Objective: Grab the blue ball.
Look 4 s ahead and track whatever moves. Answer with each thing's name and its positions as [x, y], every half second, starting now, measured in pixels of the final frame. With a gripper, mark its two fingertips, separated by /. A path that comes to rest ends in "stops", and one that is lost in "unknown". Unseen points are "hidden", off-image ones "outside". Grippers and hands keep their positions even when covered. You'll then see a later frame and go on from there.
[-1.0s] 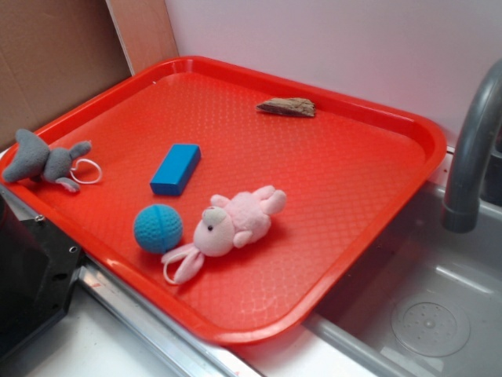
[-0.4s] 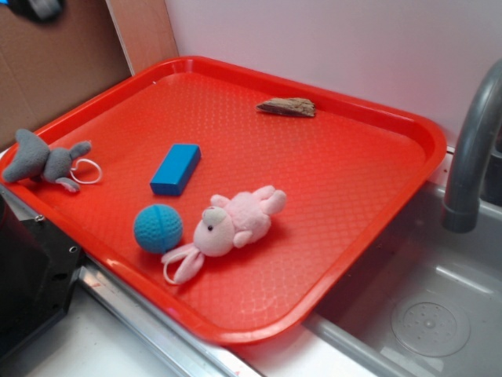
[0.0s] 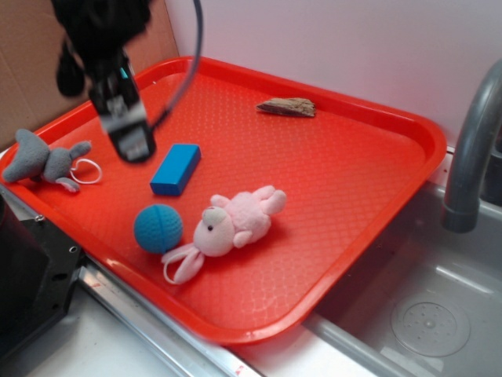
blue ball: [158, 229] [158, 229] [153, 215] [151, 204] [152, 201] [129, 108] hidden hidden hidden
robot's right gripper: [137, 105]/[152, 143] [167, 194]/[161, 244] [152, 194]/[152, 246] [158, 205]/[161, 252] [152, 205]/[157, 234] [125, 103]/[135, 123] outside outside outside

